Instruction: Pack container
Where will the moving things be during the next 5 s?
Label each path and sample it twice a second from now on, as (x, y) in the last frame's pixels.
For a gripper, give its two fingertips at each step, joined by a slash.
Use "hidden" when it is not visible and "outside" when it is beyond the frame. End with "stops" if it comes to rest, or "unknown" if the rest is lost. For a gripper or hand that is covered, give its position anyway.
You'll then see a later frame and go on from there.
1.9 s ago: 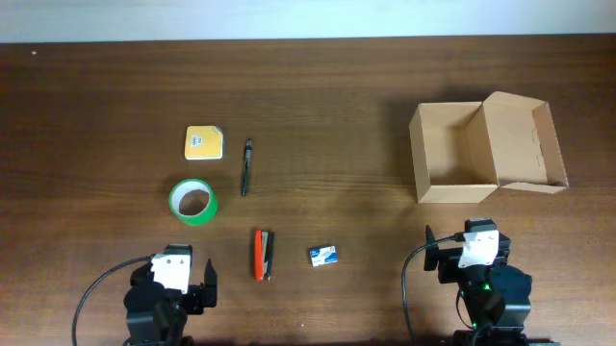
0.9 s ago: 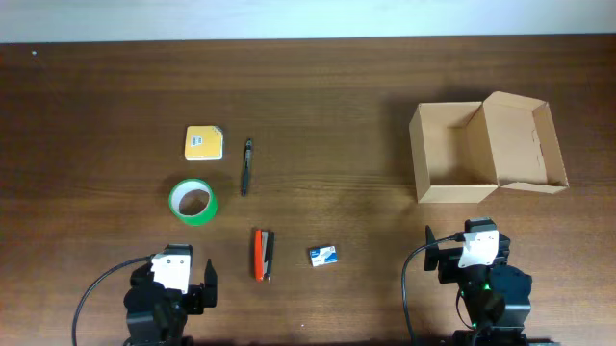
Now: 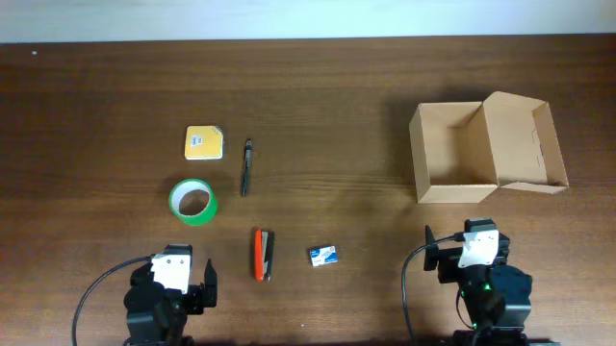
open cardboard box: (486, 148) (486, 148) (486, 148) (486, 148) (486, 148) (478, 142) (423, 115) (332, 125) (316, 138) (312, 143) (307, 146)
robot's right gripper: (428, 228)/(477, 222) (443, 188)/(498, 182) (431, 129)/(479, 128) (403, 147)/(445, 146) (405, 159)/(436, 158) (420, 159)/(420, 159) (366, 144)/(366, 144) (326, 185)/(326, 185) (326, 198)/(326, 198) (319, 199)/(319, 199) (317, 204)/(317, 201)

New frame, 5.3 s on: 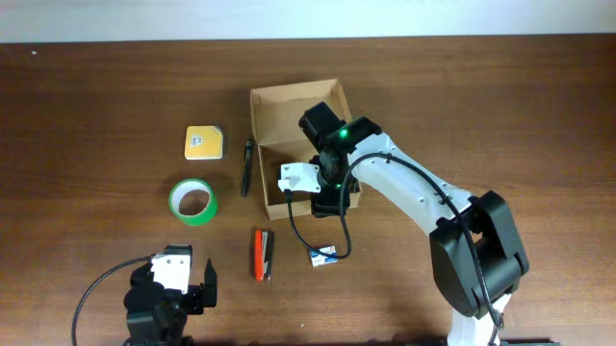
robot's right gripper: (318, 217)/(316, 188) (316, 213)/(317, 192) (314, 211)/(316, 197) (310, 204)/(311, 197) (305, 219)/(314, 182) (313, 205)/(324, 162) (335, 276)/(336, 220) (339, 307)/(344, 258) (327, 298)/(329, 251) (325, 291)/(326, 247) (330, 275)/(334, 232)

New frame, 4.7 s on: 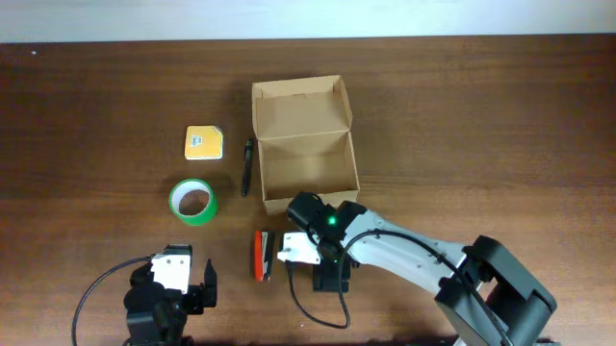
small blue and white staple box: hidden hidden (323, 256) (322, 256) (316, 250) (300, 230) (279, 182) hidden (304, 181) hidden (304, 181)
robot's right gripper: (326, 285)/(327, 241) (328, 275)/(332, 233) (326, 277)/(329, 237) (327, 265)/(328, 252) (326, 265)/(327, 257) (306, 235)/(307, 227) (285, 184)/(288, 176) (302, 170)/(306, 163) (300, 176)/(308, 162) (296, 185)/(320, 144) (354, 208)/(396, 172)

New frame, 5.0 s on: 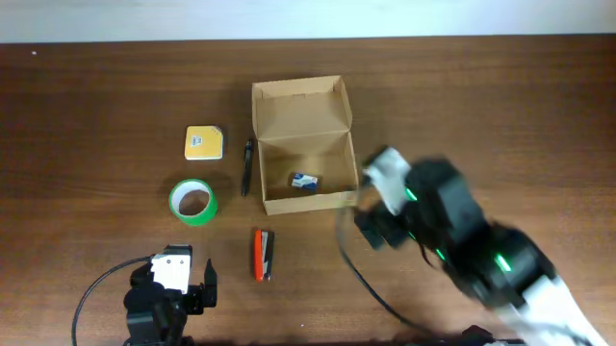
robot's left gripper: (158, 262)/(208, 263) (158, 262)/(208, 263) (152, 264)/(203, 263) (159, 247)/(210, 249) (169, 227)/(222, 239) (194, 232)/(239, 236) (219, 237)/(262, 247) (240, 261)/(283, 270) (241, 266)/(285, 273) (239, 260)/(280, 266) (241, 260)/(279, 264)
robot's right gripper: (354, 208)/(396, 172) (397, 253)/(445, 232) (402, 256)/(450, 236) stops

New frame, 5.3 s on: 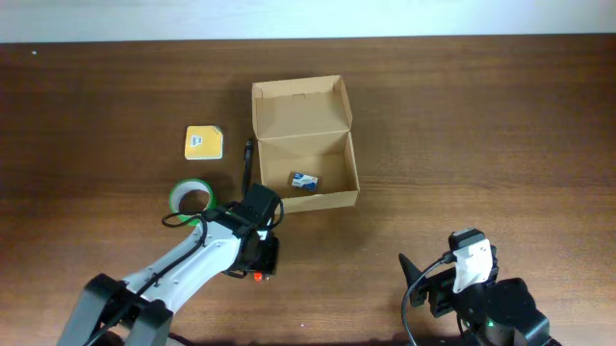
orange and black stapler: (263, 255) (259, 257) (256, 260) (264, 228) (270, 203) hidden hidden hidden (298, 196) stops
robot's left gripper: (248, 262)/(271, 264) (256, 262)/(262, 263) (253, 269)/(260, 270) (259, 251)/(267, 252) (287, 175)/(295, 180) (288, 170)/(294, 176) (289, 182)/(294, 188) (288, 177)/(299, 189) (282, 167)/(307, 195) (288, 155)/(312, 181) (295, 148)/(317, 173)

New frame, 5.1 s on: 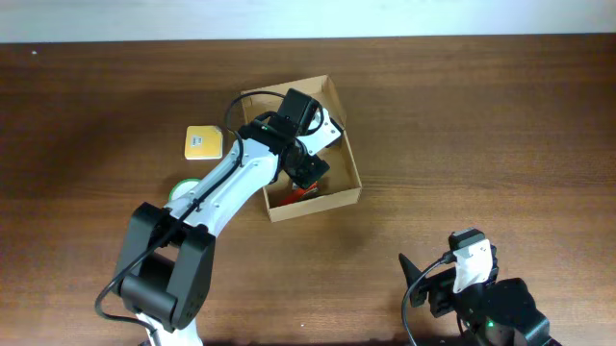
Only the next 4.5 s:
robot's left gripper: (296, 148)/(318, 173) (291, 146)/(322, 179) (189, 165)/(239, 185) (188, 204)/(234, 218) (179, 206)/(224, 217) (199, 216)/(211, 219) (204, 220)/(205, 220) (224, 144)/(225, 144) (295, 147)/(296, 148) (306, 178)/(306, 179)

